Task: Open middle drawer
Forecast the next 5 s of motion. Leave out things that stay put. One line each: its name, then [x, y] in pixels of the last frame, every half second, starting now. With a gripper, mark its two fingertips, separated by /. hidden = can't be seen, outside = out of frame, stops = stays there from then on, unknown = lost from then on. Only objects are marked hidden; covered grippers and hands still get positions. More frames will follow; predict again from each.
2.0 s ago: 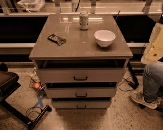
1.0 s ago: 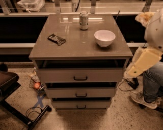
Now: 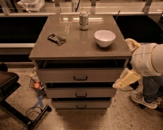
robot gripper: [126, 40]/[114, 87] [119, 54]/[108, 94] [113, 70]/[105, 105] [112, 78]/[104, 111] [110, 82]/[102, 113] [109, 83]/[102, 112] [107, 84]/[101, 110] [106, 84]/[100, 108] [104, 84]/[98, 106] [102, 85]/[96, 101] [100, 87]/[98, 95]

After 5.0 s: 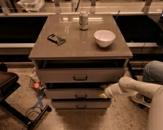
grey drawer with black handle: [81, 79] [81, 81] [81, 82] [81, 82] [81, 84] [81, 86] [81, 90] [81, 92] [81, 96] [81, 98] [81, 100]
robot gripper: [100, 87]/[98, 95] [99, 89]/[98, 94] [98, 91]/[98, 95] [98, 92]/[97, 96] [99, 93]/[98, 98] [99, 96]/[98, 100] [100, 101]/[100, 106] [101, 105]/[100, 110] [101, 111]/[102, 116] [102, 113]/[103, 117] [102, 116]/[104, 121]

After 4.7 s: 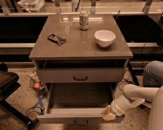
grey drawer with black handle: [81, 98] [81, 101] [81, 101] [81, 100] [81, 99] [81, 100] [81, 105] [81, 110] stops
robot gripper: [102, 113]/[103, 118] [102, 117]/[104, 122] [103, 116]/[105, 125] [104, 112]/[107, 127] [105, 108]/[109, 129] [104, 113]/[106, 129] [104, 122]/[106, 129] [104, 129]/[105, 129] outside [106, 123]/[108, 129] [105, 123]/[108, 129]

